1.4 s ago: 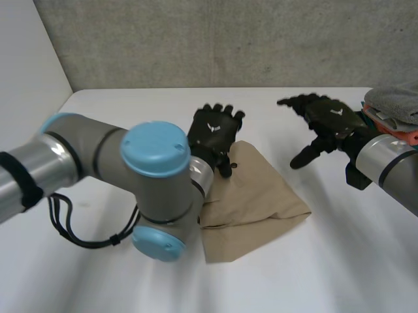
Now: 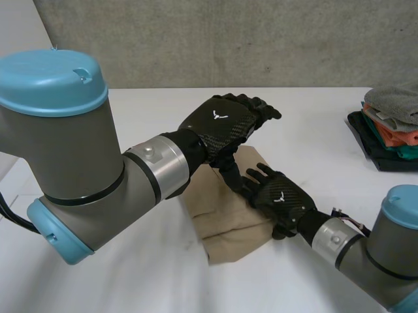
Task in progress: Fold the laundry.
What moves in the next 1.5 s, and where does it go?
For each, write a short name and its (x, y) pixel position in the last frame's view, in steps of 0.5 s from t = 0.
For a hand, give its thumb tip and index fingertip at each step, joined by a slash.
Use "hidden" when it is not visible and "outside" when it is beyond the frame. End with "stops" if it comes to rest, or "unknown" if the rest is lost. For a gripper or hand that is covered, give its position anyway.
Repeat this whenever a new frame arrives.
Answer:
tan folded garment: (235, 203) (223, 199) (292, 146) (382, 81)
left black robot hand: (238, 188)/(280, 117) (231, 182)/(271, 112) (225, 174)/(263, 101) (219, 165)/(255, 89)
right black robot hand: (238, 191)/(242, 179) (234, 180)/(231, 157) outside outside

